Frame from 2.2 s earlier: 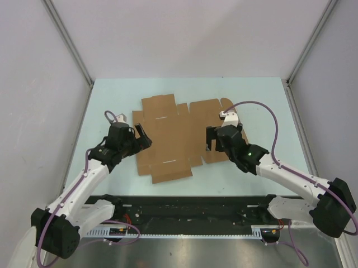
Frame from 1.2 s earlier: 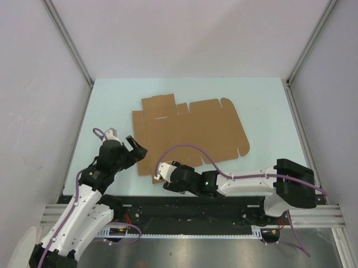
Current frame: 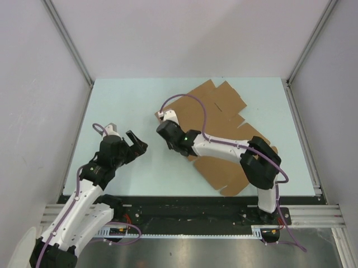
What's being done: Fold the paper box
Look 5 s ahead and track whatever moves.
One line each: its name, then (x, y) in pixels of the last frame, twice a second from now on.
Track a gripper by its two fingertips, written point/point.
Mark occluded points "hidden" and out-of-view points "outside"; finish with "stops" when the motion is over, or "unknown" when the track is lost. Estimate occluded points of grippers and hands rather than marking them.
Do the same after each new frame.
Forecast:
brown cardboard box blank: (218, 137) (218, 138) (218, 138) (216, 141) (203, 146) (194, 154) (192, 160) stops
robot's left gripper: (131, 154)/(146, 145) (139, 144)/(152, 134) (160, 146)/(171, 136) (168, 128)/(168, 128) (169, 113)/(169, 113) (161, 122)/(161, 122) (154, 113)/(162, 115) (153, 121)/(169, 122) (153, 139)/(167, 134) (160, 145)/(172, 141) (162, 108)/(172, 102)
robot's right gripper: (173, 139)/(173, 139) (173, 130)/(188, 126) (201, 118)/(217, 117) (216, 121)/(233, 120) (223, 120)/(239, 119) (221, 124)/(237, 123) (217, 122)/(233, 121) (210, 116)/(224, 115) (207, 110)/(218, 111) (207, 111)/(215, 111) (204, 124)/(204, 124)

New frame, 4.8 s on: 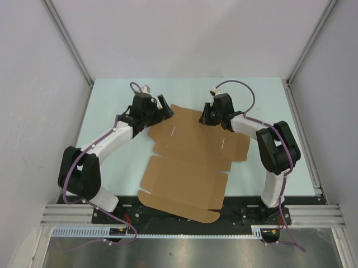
robot's left gripper: (157, 120)/(172, 113) (170, 101)/(178, 96) (164, 105)/(171, 102) (165, 110)/(171, 108) (171, 111)/(173, 110) (180, 108)/(181, 108) (187, 113)/(189, 113) (188, 115)/(191, 114) (167, 113)/(182, 108) (150, 152)/(161, 147) (157, 150)/(160, 148)

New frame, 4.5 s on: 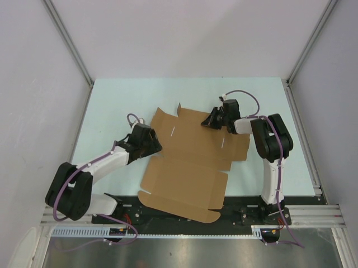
robot's left gripper: (150, 151)/(161, 147) (157, 149)/(160, 148) (168, 146)/(170, 145) (173, 151)/(177, 151) (164, 148)/(181, 148) (138, 128)/(153, 120) (154, 122)/(156, 121) (163, 121)/(163, 121) (166, 123)/(166, 123) (177, 121)/(177, 121) (192, 127)/(193, 127)

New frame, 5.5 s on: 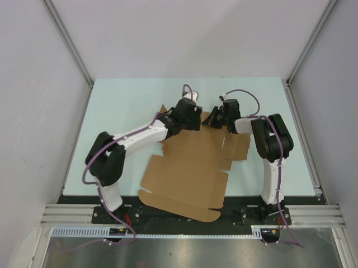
robot's left gripper: (187, 121)/(199, 123) (137, 110)/(149, 103) (154, 123)/(163, 117) (158, 116)/(166, 109) (146, 123)/(153, 116) (158, 125)/(165, 119) (165, 125)/(173, 119) (172, 128)/(181, 124) (174, 123)/(176, 122) (172, 125)/(179, 123) (172, 123)/(172, 123)

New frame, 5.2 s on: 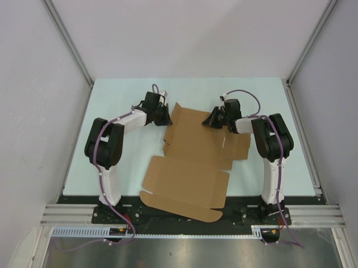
robot's left gripper: (172, 124)/(172, 124) (169, 118)/(175, 118) (170, 123)/(177, 122) (157, 113)/(169, 109) (157, 123)/(168, 118) (158, 125)/(169, 121) (159, 115)/(177, 117) (156, 120)/(165, 123) (146, 110)/(162, 110) (145, 117)/(157, 111) (153, 123)/(164, 116)

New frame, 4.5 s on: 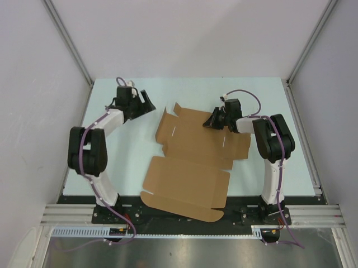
robot's left gripper: (143, 114)/(155, 108) (153, 124)/(164, 117) (150, 121)/(162, 115) (157, 107)/(172, 107) (153, 116)/(166, 118) (161, 119)/(161, 119) (159, 118)/(159, 118) (159, 115)/(159, 115) (161, 115)/(161, 115) (162, 117)/(162, 117) (164, 117)/(164, 117)
robot's right gripper: (204, 125)/(204, 125) (204, 125)/(204, 125) (204, 125)/(204, 125) (204, 125)/(204, 125) (206, 126)/(206, 126) (205, 111)/(209, 112) (202, 98)/(209, 95) (192, 107)/(198, 102) (188, 98)/(194, 92) (190, 96)/(195, 91) (186, 102)/(189, 98)

